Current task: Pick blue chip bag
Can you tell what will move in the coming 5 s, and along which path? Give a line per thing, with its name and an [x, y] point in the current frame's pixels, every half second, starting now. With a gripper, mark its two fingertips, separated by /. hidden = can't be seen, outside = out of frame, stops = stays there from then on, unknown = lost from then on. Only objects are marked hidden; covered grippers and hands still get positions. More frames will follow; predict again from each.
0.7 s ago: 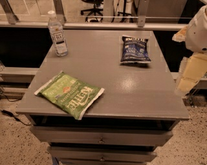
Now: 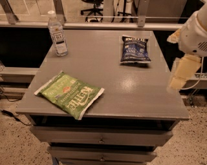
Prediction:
blue chip bag: [135, 50] [135, 50] [135, 50] [135, 50] [135, 49] [136, 46] stops
robot gripper: [170, 91]/[168, 40] [154, 78]/[159, 38] [142, 69]/[152, 36] [133, 63]/[147, 34] [131, 60]/[142, 39] [134, 53]/[138, 45] [137, 47]/[138, 44] [138, 45]/[139, 42] [139, 45]/[140, 42] [136, 49]/[140, 40] [131, 57]/[142, 35]

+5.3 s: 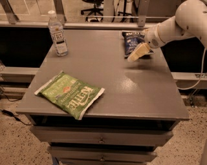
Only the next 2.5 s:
blue chip bag: [137, 44] [136, 44] [135, 44] [136, 42] [136, 39] [136, 30]
robot gripper: [129, 60]/[143, 32] [126, 59]/[137, 38] [125, 54]/[132, 43] [128, 50]/[133, 42] [129, 44]/[132, 38] [130, 33]/[133, 27]

